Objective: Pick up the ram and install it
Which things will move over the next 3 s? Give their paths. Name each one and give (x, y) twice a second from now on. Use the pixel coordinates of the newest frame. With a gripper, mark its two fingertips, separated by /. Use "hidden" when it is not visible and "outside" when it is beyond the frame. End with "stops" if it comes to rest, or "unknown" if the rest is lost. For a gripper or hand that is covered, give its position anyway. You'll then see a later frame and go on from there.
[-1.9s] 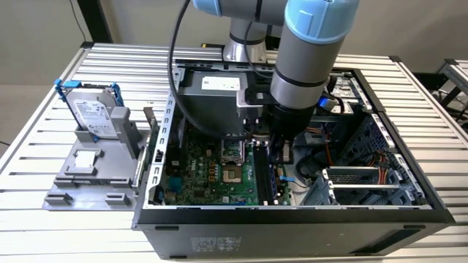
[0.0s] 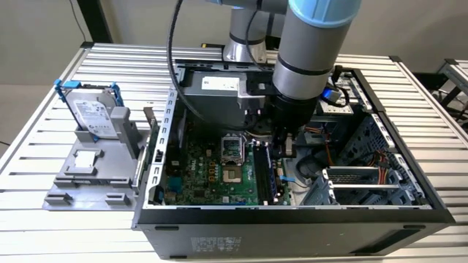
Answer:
gripper: (274, 158)/(274, 158) (276, 151)/(276, 151) (279, 144)/(279, 144) (282, 137)/(282, 137) (284, 129)/(284, 129) stops

